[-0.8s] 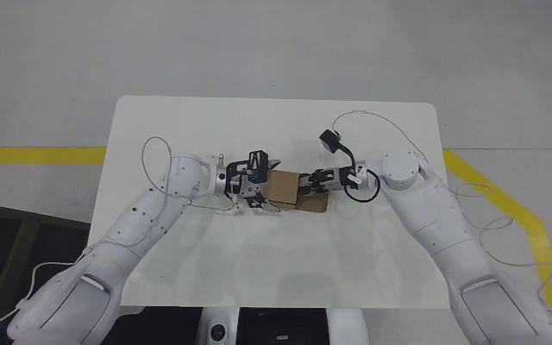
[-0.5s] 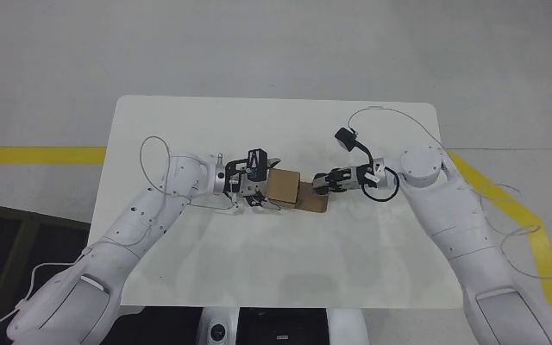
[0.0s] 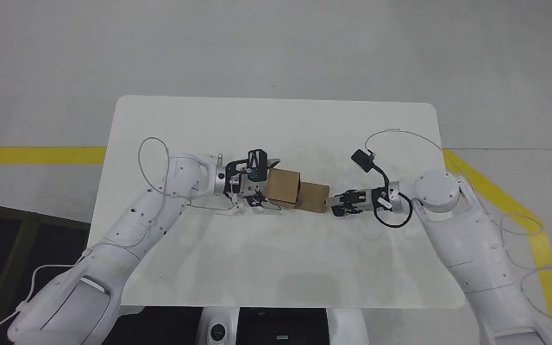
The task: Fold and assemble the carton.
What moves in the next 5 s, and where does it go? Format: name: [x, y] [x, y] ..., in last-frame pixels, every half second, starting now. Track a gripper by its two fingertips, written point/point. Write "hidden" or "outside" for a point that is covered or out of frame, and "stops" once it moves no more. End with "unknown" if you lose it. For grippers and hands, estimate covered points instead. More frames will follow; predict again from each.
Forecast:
brown cardboard carton: [292, 191] [292, 191] [290, 188] [287, 187] [286, 188] [285, 189] [283, 189] stops
robot's right gripper: [324, 202]/[331, 206] [317, 203]/[324, 207] [306, 192]/[311, 195] [301, 187]/[305, 191] [300, 188]/[302, 191] [300, 189]/[302, 192] [297, 188]/[301, 193] [296, 190]/[298, 194] [299, 191]/[301, 194] [296, 192]/[299, 194] [291, 190]/[294, 192]

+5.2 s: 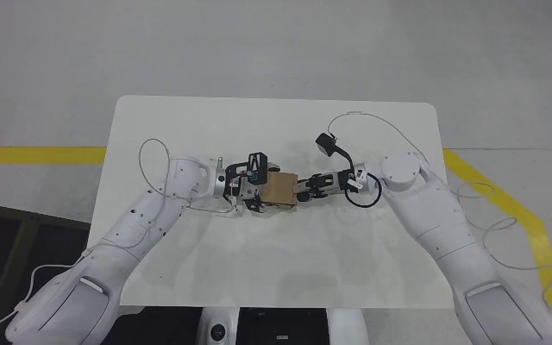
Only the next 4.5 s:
robot's left gripper: [278, 164]/[278, 214] [277, 165]/[278, 215] [277, 164]/[278, 215] [277, 164]/[277, 214] [273, 161]/[272, 213] [234, 121]/[244, 176] [208, 95]/[231, 142] [196, 83]/[222, 128] stops
robot's right gripper: [290, 189]/[294, 192] [297, 190]/[299, 192] [297, 195]/[298, 195] [293, 194]/[293, 194] [301, 181]/[307, 186] [319, 158]/[327, 159] [341, 135]/[365, 129] [355, 118]/[389, 111] stops

